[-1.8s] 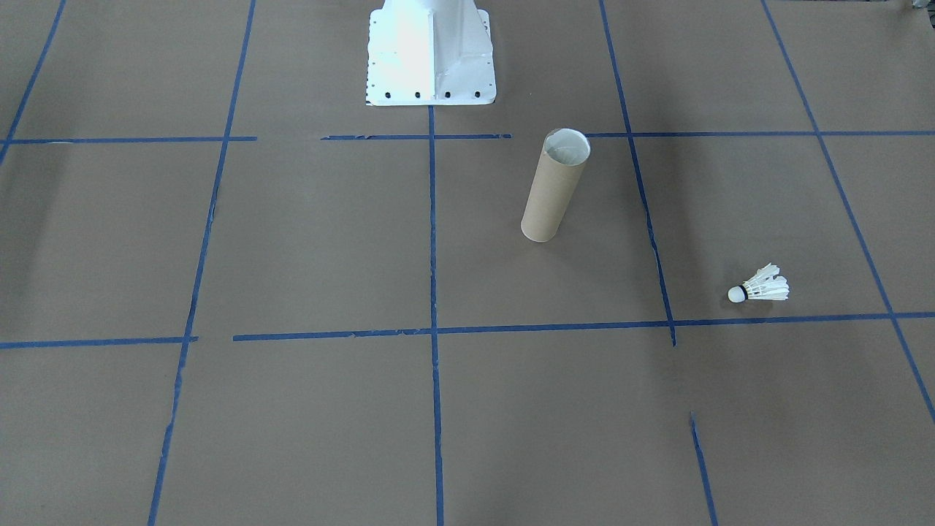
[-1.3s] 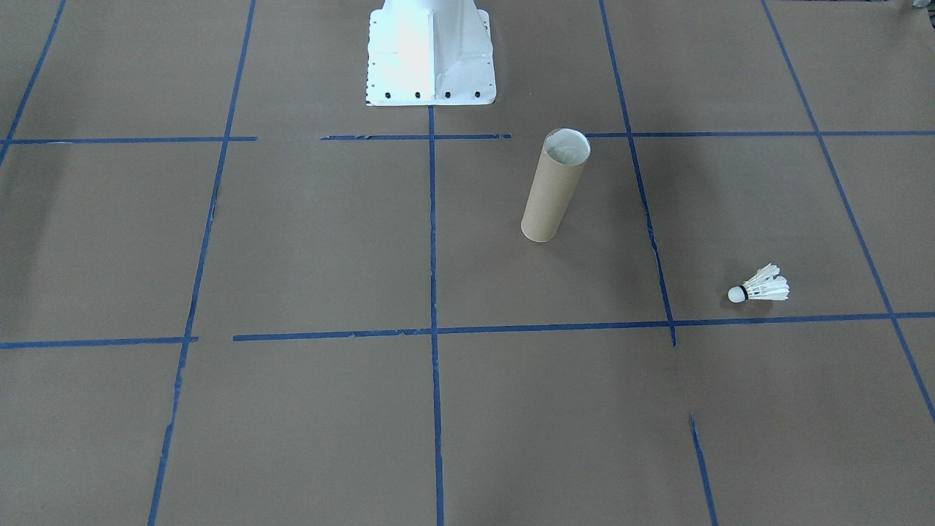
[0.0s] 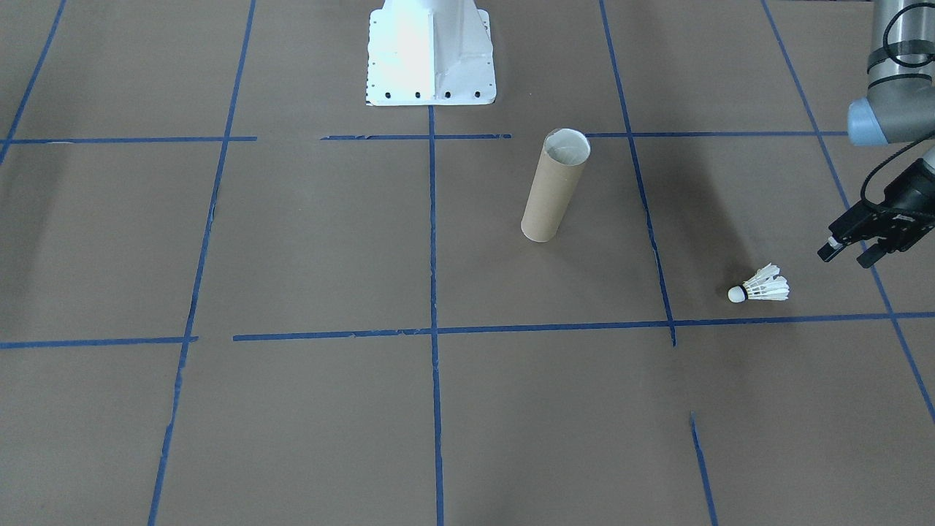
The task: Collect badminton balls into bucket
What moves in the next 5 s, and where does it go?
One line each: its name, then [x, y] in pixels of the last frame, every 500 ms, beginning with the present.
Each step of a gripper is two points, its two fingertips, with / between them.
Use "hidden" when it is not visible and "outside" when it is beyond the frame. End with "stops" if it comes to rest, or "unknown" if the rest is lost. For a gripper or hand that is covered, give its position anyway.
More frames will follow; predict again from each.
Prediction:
white badminton shuttlecock: [760, 286] [760, 286] [760, 286] [758, 283] [753, 274] [741, 256] [729, 237] [725, 209] [730, 171] [700, 143] [651, 132]
black two-finger gripper: [824, 256]/[863, 263] [792, 263]/[826, 269] [761, 270]/[788, 276] [755, 272]/[771, 276] [752, 266]/[760, 269] [738, 249]/[746, 251] [724, 231]/[732, 234] [718, 203]/[726, 205] [720, 164]/[728, 165] [688, 135]/[696, 136] [638, 123]/[647, 125]

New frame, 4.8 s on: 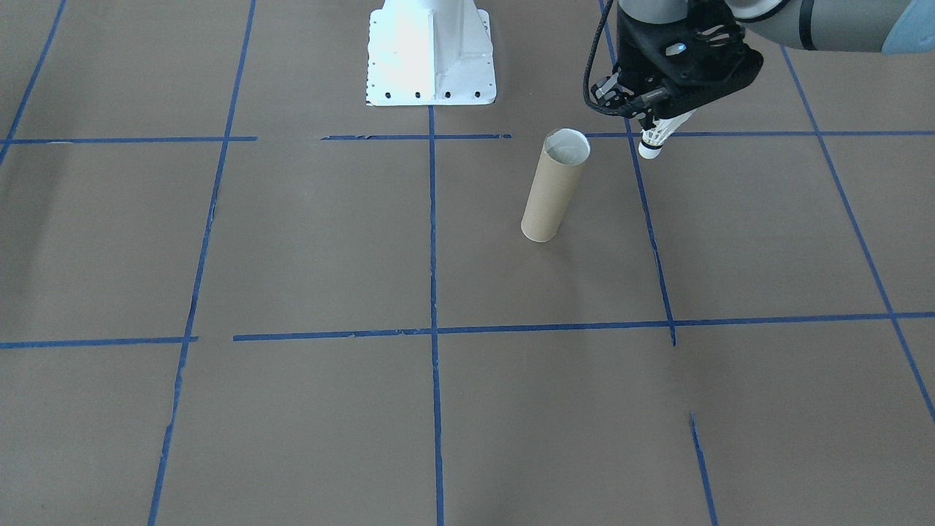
white badminton shuttlecock: [662, 131] [634, 133] [606, 134] [582, 135] [578, 137] [573, 139] [568, 146] stops
black two-finger gripper: [649, 123]/[657, 124] [621, 124]/[630, 126] [594, 126]/[603, 127] [571, 127]/[580, 129] [567, 129]/[577, 130] [564, 130]/[574, 131] [540, 134]/[585, 129] [568, 160]/[636, 155] [596, 181]/[675, 177] outside outside

